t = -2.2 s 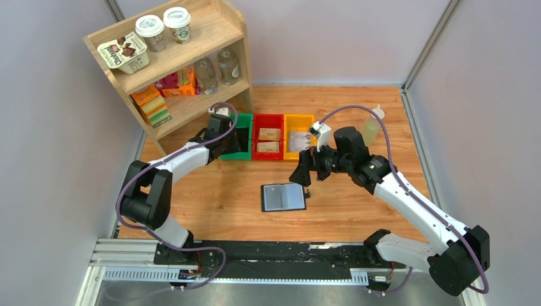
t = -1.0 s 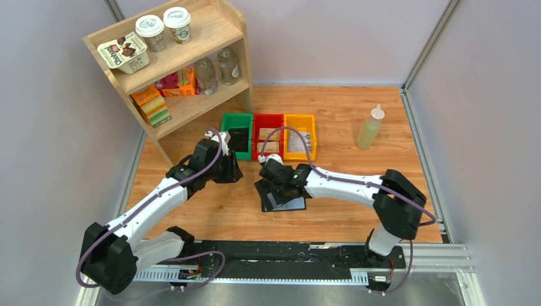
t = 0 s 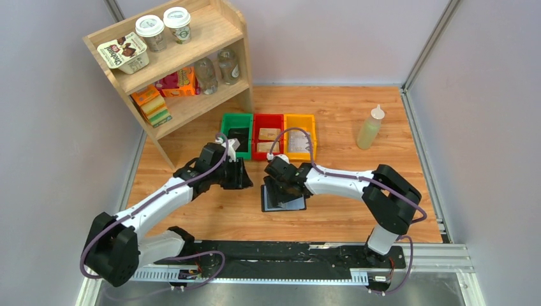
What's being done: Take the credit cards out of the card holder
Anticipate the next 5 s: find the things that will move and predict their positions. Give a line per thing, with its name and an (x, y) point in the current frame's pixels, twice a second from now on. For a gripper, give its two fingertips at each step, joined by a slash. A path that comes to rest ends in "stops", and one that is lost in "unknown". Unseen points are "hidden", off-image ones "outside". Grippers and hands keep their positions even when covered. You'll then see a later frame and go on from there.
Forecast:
robot's left gripper: (244, 184)/(253, 184) (265, 192)/(267, 193) (253, 188)/(258, 189) (245, 188)/(252, 188) (262, 192)/(268, 193) (270, 196)/(272, 196) stops
robot's right gripper: (273, 203)/(287, 198) (276, 201)/(287, 198) (268, 204)/(288, 197) (271, 204)/(288, 197) (277, 201)/(285, 198) (279, 200)/(286, 198) (293, 197)/(304, 194) (297, 184)/(308, 183) (291, 192)/(297, 192) (284, 192)/(287, 193) (285, 193)/(288, 194)

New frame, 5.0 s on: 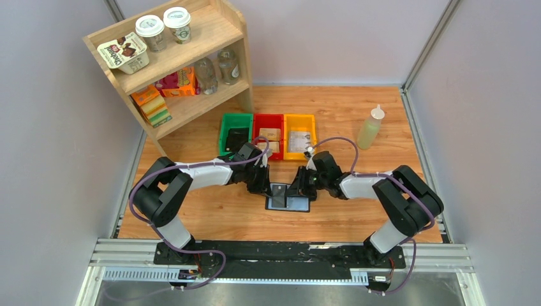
black credit card: (279, 196) (279, 196) (280, 196) (288, 195) (297, 186) (292, 178) (273, 166) (253, 152) (237, 141) stops
robot's left gripper: (272, 196)/(272, 196) (272, 196)/(272, 196) (272, 196)/(272, 196) (271, 196)/(271, 196) (263, 184)/(272, 186) (274, 168)/(279, 177) (287, 179)/(286, 182) (276, 171)/(276, 171) (235, 142)/(235, 142) (237, 141)/(238, 140) (227, 141)/(236, 139)
robot's right gripper: (285, 193)/(288, 194) (284, 194)/(286, 195) (284, 195)/(284, 195) (293, 193)/(293, 193) (303, 184)/(303, 184) (298, 176)/(298, 176) (297, 180)/(297, 180) (296, 177)/(309, 167) (305, 167)/(325, 162) (302, 168)/(322, 164) (294, 175)/(315, 170)

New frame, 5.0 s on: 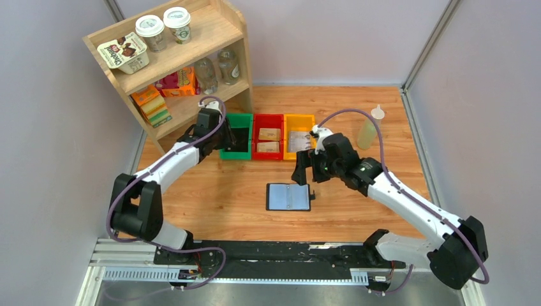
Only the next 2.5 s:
black card holder with blue sleeves: (289, 197) (289, 197) (290, 197) (291, 198) (297, 196) (304, 194)
robot's left gripper: (226, 141)/(235, 138) (209, 149)/(220, 148) (206, 160)/(218, 160) (205, 160)/(217, 161) (205, 161)/(218, 161) (175, 151)/(199, 148)
robot's right gripper: (293, 177)/(314, 171) (268, 197)/(290, 186) (269, 203)/(287, 196) (282, 199)/(287, 198) (295, 179)/(310, 180) (350, 147)/(377, 156)

